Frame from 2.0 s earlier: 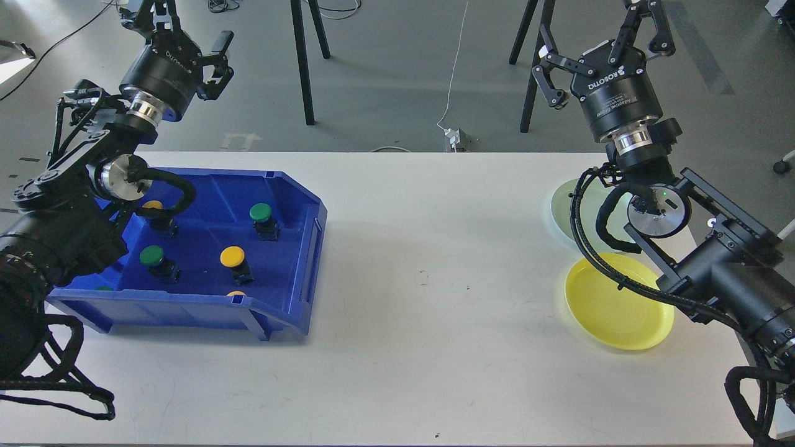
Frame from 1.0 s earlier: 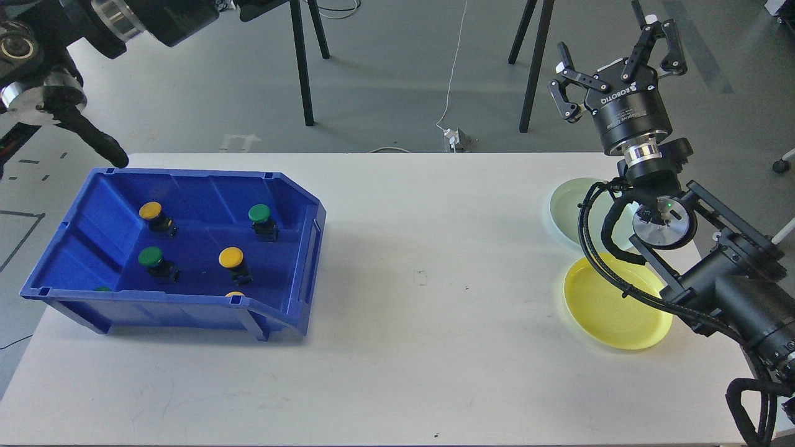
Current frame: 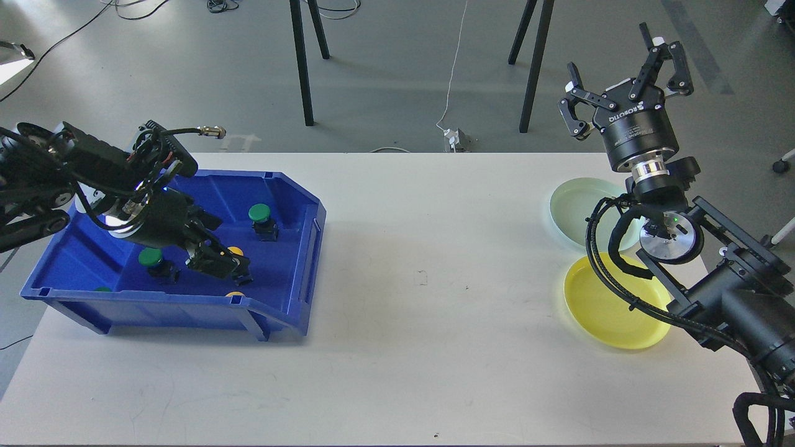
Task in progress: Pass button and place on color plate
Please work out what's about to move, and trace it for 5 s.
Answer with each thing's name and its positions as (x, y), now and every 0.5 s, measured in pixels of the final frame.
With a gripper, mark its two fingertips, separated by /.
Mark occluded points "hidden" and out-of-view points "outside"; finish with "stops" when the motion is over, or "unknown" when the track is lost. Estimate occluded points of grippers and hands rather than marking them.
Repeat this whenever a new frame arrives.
yellow push button: (235, 263) (235, 263) (236, 263) (237, 263) (237, 263) (237, 263) (237, 263) (235, 256) (223, 218) (235, 80) (350, 72)
robot's left gripper: (239, 260)/(211, 224) (239, 255)/(208, 224) (246, 263)/(216, 233) (248, 268)/(218, 240) (240, 269)/(213, 245) (240, 267)/(215, 247) (234, 268)/(222, 258) (227, 259)/(227, 259) (216, 220)/(216, 220) (200, 84)/(200, 84) (376, 102)/(376, 102)
robot's right gripper: (641, 23)/(574, 59) (640, 27)/(574, 63) (635, 39)/(570, 74) (643, 44)/(578, 78) (649, 52)/(583, 86) (651, 55)/(585, 88) (651, 58)/(585, 91) (651, 58)/(585, 91) (650, 62)/(585, 95) (681, 46)/(615, 84) (685, 7)/(623, 58)

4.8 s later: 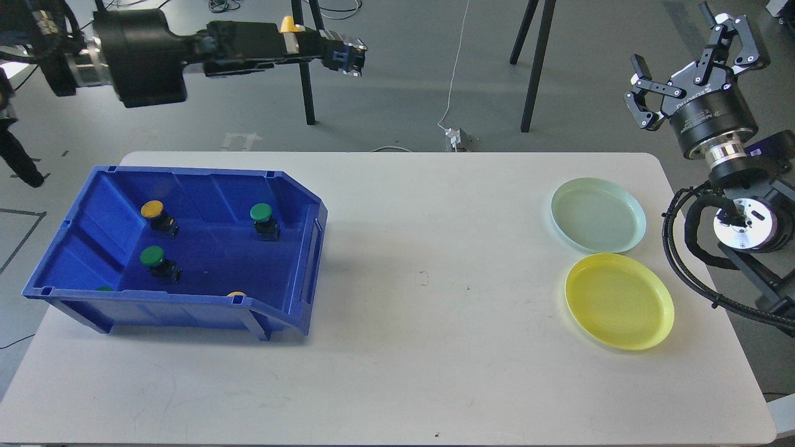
yellow push button: (325, 47) (406, 129) (420, 140) (425, 146) (425, 147) (425, 147) (424, 148) (497, 159) (632, 219) (622, 255) (610, 289)
robot's left gripper: (328, 67)/(328, 67) (396, 137)/(396, 137) (411, 148)/(411, 148) (410, 151)/(410, 151) (410, 151)/(409, 152) (410, 150)/(409, 151) (416, 139)/(395, 154) (405, 128)/(385, 148) stops
robot's right gripper: (702, 1)/(637, 51) (547, 91)/(516, 142) (474, 132)/(446, 187) (461, 119)/(434, 170) (432, 123)/(416, 157) (418, 141)/(417, 144) (417, 140)/(417, 141) (478, 134)/(478, 134) (639, 202)/(639, 202) (655, 264)/(659, 267) (616, 273)/(630, 287)

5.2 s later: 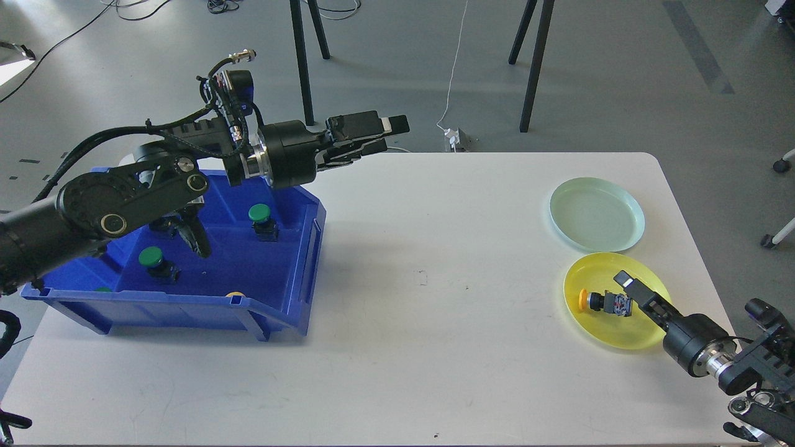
yellow push button: (605, 302) (605, 324) stops
robot's left gripper: (400, 129)/(380, 149) (397, 117)/(378, 143) (260, 16)/(270, 69) (210, 117)/(172, 110) (148, 235)/(108, 207) (160, 241)/(119, 219) (162, 253)/(121, 233) (168, 258)/(127, 240) (166, 268)/(126, 251) (165, 269)/(134, 256) (164, 266)/(151, 261)
robot's right gripper: (618, 275)/(633, 290) (671, 192)/(671, 220) outside/(632, 28) outside/(609, 27) (670, 2)/(614, 45) (664, 26)/(611, 66) (663, 31)/(610, 71) (663, 43)/(611, 81) (663, 48)/(611, 86) (662, 57)/(611, 94) (661, 61)/(611, 98)

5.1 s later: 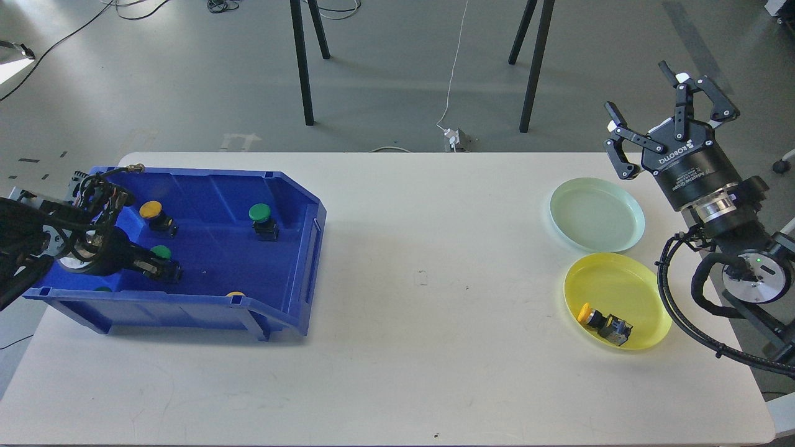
green push button: (166, 263) (184, 214) (247, 79) (395, 86) (419, 112) (419, 110) (419, 109) (419, 105) (419, 102) (511, 116) (635, 161)
robot's left gripper: (163, 265)/(151, 260) (177, 221)/(165, 215) (237, 75)/(229, 81) (391, 89)/(386, 101) (407, 111)/(402, 122) (407, 110)/(402, 121) (407, 110)/(402, 121) (407, 108)/(402, 120) (404, 96)/(390, 131) (400, 82)/(387, 121) (398, 82)/(385, 121)
robot's right gripper: (661, 63)/(611, 100) (670, 58)/(618, 95) (671, 60)/(618, 99) (627, 105)/(584, 152) (513, 122)/(481, 168) (469, 96)/(439, 144) (443, 86)/(417, 129) (427, 96)/(421, 107) (429, 99)/(426, 105) (525, 111)/(523, 116) (660, 165)/(662, 168)

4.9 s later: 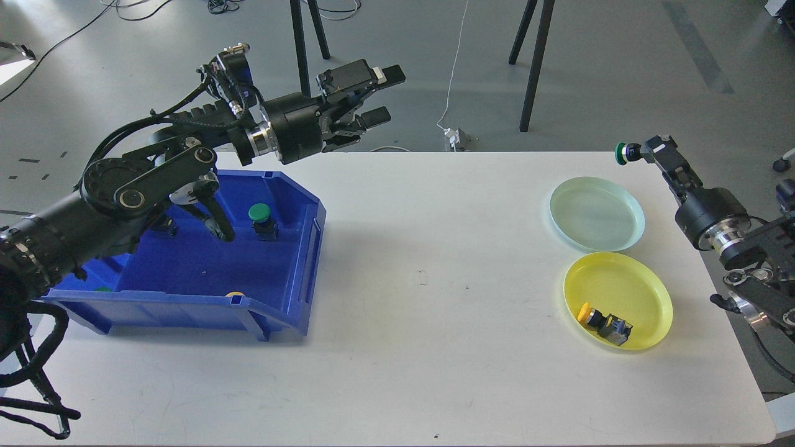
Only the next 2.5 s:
green push button: (638, 153) (620, 200) (589, 210) (576, 226) stops
robot's left gripper: (398, 82)/(385, 121) (398, 82)/(385, 121) (394, 80)/(383, 120) (395, 80)/(383, 120) (301, 2)/(307, 54) outside/(170, 38)
robot's right gripper: (653, 149)/(655, 152) (626, 187)/(636, 191) (605, 192)/(623, 199) (609, 178)/(628, 189) outside/(589, 28) outside/(571, 29)

